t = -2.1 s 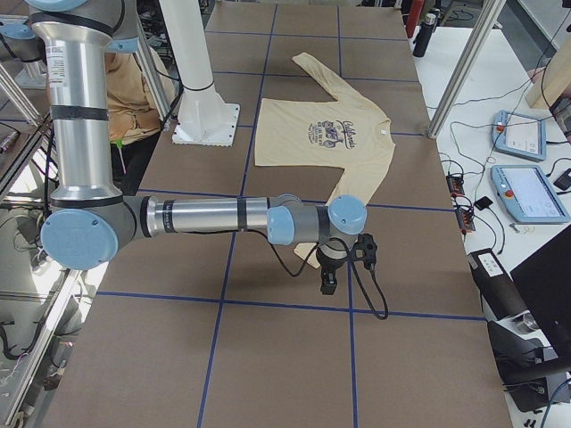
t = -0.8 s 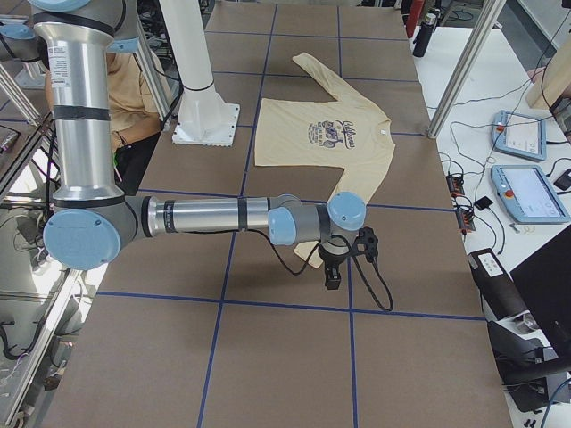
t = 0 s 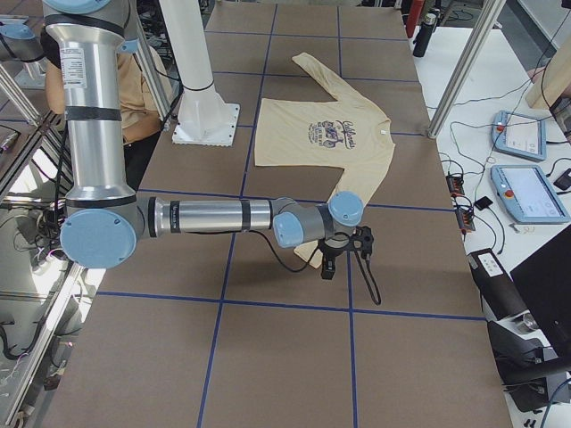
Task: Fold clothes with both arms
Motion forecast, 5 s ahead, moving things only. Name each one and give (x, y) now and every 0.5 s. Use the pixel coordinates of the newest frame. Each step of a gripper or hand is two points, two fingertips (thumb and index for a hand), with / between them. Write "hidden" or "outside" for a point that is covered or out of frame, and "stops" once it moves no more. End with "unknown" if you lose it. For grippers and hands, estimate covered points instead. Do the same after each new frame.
hand on the left: outside outside outside outside (46, 48)/(41, 39) outside outside outside (42, 119)/(39, 124) (56, 125)/(53, 132) (77, 136)/(75, 143)
robot's right gripper: (325, 247)/(324, 273) (323, 251)/(321, 276) (322, 251)/(318, 275) (320, 252)/(316, 275) (318, 255)/(315, 276) (317, 260)/(315, 272) (318, 260)/(315, 273) (317, 264)/(316, 269) (319, 257)/(319, 257) (330, 229)/(330, 229) (352, 194)/(352, 194)

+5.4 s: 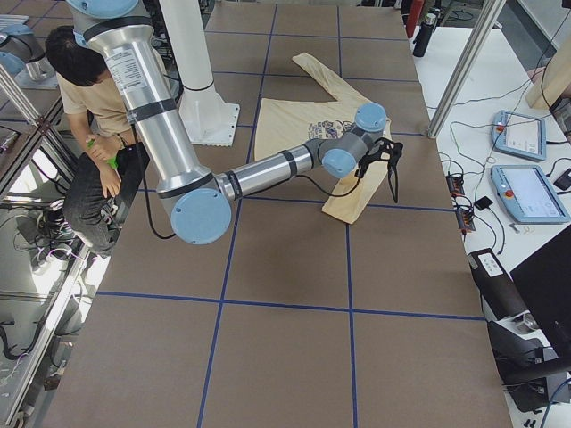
yellow long-sleeve shirt: (332, 139) (331, 135) (330, 131) (328, 128) stops
green-handled reacher stick: (120, 177) (112, 178) (104, 181) (96, 190) (92, 196) (93, 197) (93, 196) (94, 195) (94, 195) (96, 194) (100, 192)
hand on the left: (95, 144)/(93, 153) (84, 148)/(82, 157) (75, 152)/(72, 161) (69, 156)/(66, 164) (67, 160)/(63, 168) (71, 165)/(66, 173) (73, 163)/(68, 172) (74, 161)/(69, 171) (74, 161)/(69, 171) (77, 161)/(71, 170) (81, 161)/(75, 169)
hand on the right: (90, 139)/(88, 148) (79, 143)/(77, 153) (70, 146)/(67, 157) (92, 143)/(92, 151) (108, 142)/(109, 149) (112, 145)/(113, 152) (113, 142)/(114, 150) (113, 140)/(115, 148) (114, 141)/(116, 149) (108, 146)/(109, 156) (99, 153)/(98, 165)
robot's left gripper: outside outside outside outside outside/(331, 0) outside/(331, 0) outside (334, 3)/(330, 9) (323, 30)/(321, 36) (313, 44)/(310, 49) (309, 49)/(308, 52)
robot's right gripper: (368, 159)/(368, 159) (379, 123)/(379, 123) (373, 95)/(373, 95) (360, 78)/(360, 78) (346, 77)/(346, 77) (345, 76)/(345, 76) (346, 75)/(347, 77) (349, 62)/(348, 77) (349, 95)/(345, 113) (344, 125)/(340, 144) (343, 127)/(339, 146)

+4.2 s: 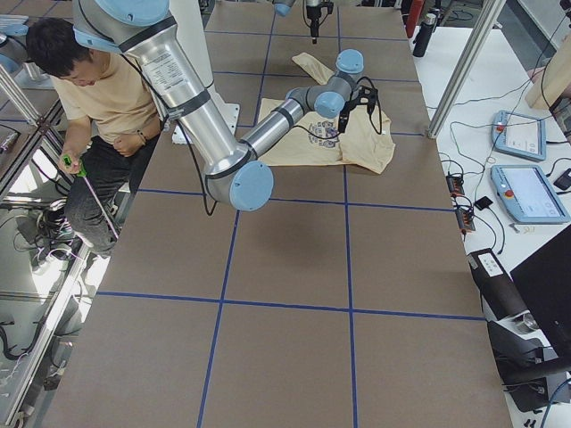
green-handled reacher stick: (94, 195) (98, 193) (102, 191) (102, 191) (100, 194) (101, 190) (103, 185) (100, 185) (88, 198) (75, 212) (74, 220)
hand on the left: (74, 161)/(69, 171) (78, 161)/(73, 170) (82, 161)/(77, 169) (82, 162)/(76, 171) (78, 166)/(72, 175) (82, 162)/(76, 171) (87, 156)/(81, 165) (85, 155)/(79, 163) (70, 163)/(64, 172) (54, 171)/(49, 181) (52, 180)/(48, 191)
hand on the right: (114, 142)/(116, 150) (105, 149)/(105, 159) (96, 155)/(94, 168) (89, 163)/(85, 174) (84, 171)/(79, 179) (91, 167)/(87, 174) (101, 160)/(98, 168) (109, 157)/(107, 165) (113, 161)/(112, 170) (118, 165)/(117, 174) (111, 171)/(111, 180)
robot's left gripper: (318, 37)/(316, 43) (311, 46)/(309, 51) (308, 50)/(307, 53) (307, 52)/(305, 55) (305, 53)/(304, 56) (304, 53)/(303, 56) (303, 54)/(303, 54) (303, 52)/(303, 52) (322, 60)/(322, 60) (331, 78)/(331, 78) (335, 99)/(335, 99)
robot's right gripper: (347, 109)/(343, 128) (344, 127)/(340, 146) (343, 127)/(339, 146) (343, 128)/(339, 147) (343, 128)/(339, 146) (343, 127)/(339, 145) (343, 126)/(339, 145) (346, 129)/(341, 148) (350, 147)/(344, 167) (352, 163)/(347, 183) (353, 165)/(348, 185)

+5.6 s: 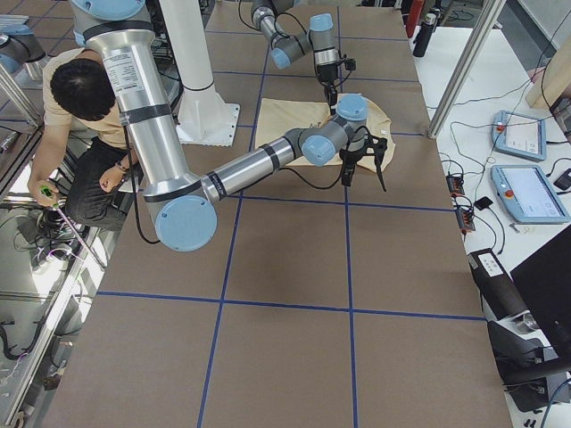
hand on the left: (52, 190)/(49, 203) (51, 191)/(48, 204) (50, 192)/(48, 204) (48, 194)/(44, 205) (39, 199)/(32, 209) (36, 201)/(27, 210) (38, 197)/(30, 207) (41, 194)/(33, 204) (44, 193)/(37, 204) (48, 193)/(40, 204) (51, 192)/(44, 203)
robot's left gripper: (333, 115)/(333, 115) (330, 125)/(330, 125) (329, 131)/(329, 132) (324, 136)/(325, 137) (324, 134)/(326, 137) (327, 108)/(327, 112) (332, 74)/(329, 78) (332, 61)/(329, 65) stops
robot's right gripper: (353, 165)/(348, 185) (353, 165)/(348, 185) (353, 164)/(348, 184) (354, 166)/(348, 186) (353, 165)/(348, 185) (341, 154)/(333, 173) (308, 144)/(298, 160) (276, 147)/(265, 161) (265, 154)/(255, 168) (262, 157)/(252, 169) (260, 160)/(253, 168)

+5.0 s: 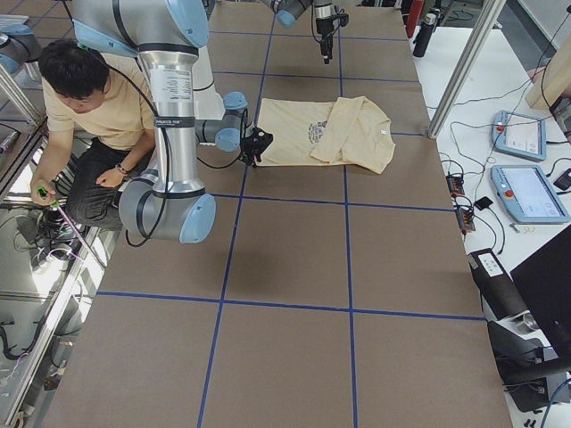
hand on the left: (51, 192)/(44, 203) (48, 193)/(41, 203) (44, 193)/(37, 203) (39, 192)/(31, 202) (35, 191)/(25, 201) (30, 191)/(21, 200) (24, 190)/(17, 200) stops
robot's left gripper: (330, 60)/(327, 65) (329, 61)/(327, 65) (311, 70)/(313, 74) (272, 86)/(276, 91) (258, 98)/(261, 102) stops
robot's right gripper: (260, 160)/(253, 168) (257, 162)/(257, 163) (257, 157)/(257, 158) stops

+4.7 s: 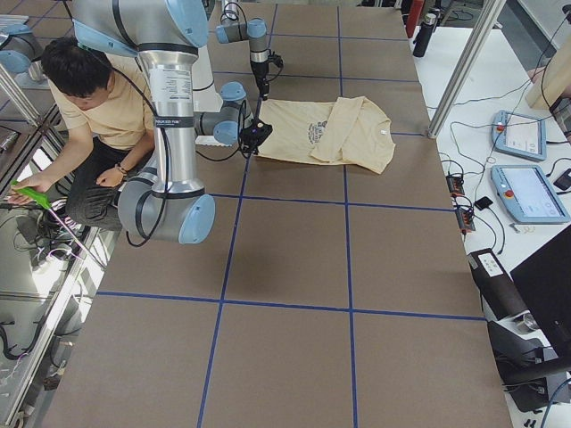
yellow long-sleeve shirt: (325, 132) (325, 132) (324, 131) (320, 128) (313, 125) (313, 125) (321, 128) (327, 129) (332, 129) (336, 129) (338, 130)
hand on the left: (17, 186)/(12, 199) (24, 191)/(15, 198) (32, 194)/(20, 198) (41, 194)/(30, 200) (49, 192)/(39, 199) (44, 193)/(32, 198) (49, 193)/(39, 198) (44, 193)/(33, 198) (37, 191)/(27, 197) (32, 189)/(22, 195) (32, 183)/(21, 189)
hand on the right: (97, 180)/(101, 185) (97, 180)/(101, 185) (96, 180)/(101, 185) (95, 181)/(100, 185) (95, 181)/(100, 185) (95, 181)/(100, 185) (95, 181)/(100, 185) (95, 180)/(99, 184) (93, 179)/(97, 183) (84, 179)/(87, 184) (59, 182)/(63, 188)
robot's left gripper: (263, 98)/(265, 101) (263, 99)/(265, 101) (263, 100)/(263, 100) (259, 85)/(259, 85) (255, 74)/(255, 74) (256, 66)/(256, 66) (283, 68)/(283, 68) (306, 68)/(307, 68) (331, 70)/(332, 70) (347, 76)/(347, 76) (355, 84)/(355, 84)
robot's right gripper: (257, 154)/(256, 154) (257, 154)/(256, 154) (257, 153)/(256, 154) (253, 143)/(253, 144) (242, 129)/(242, 130) (250, 127)/(250, 127) (284, 125)/(283, 126) (318, 132)/(317, 132) (344, 136)/(344, 137) (359, 145)/(358, 145) (363, 153)/(363, 153)

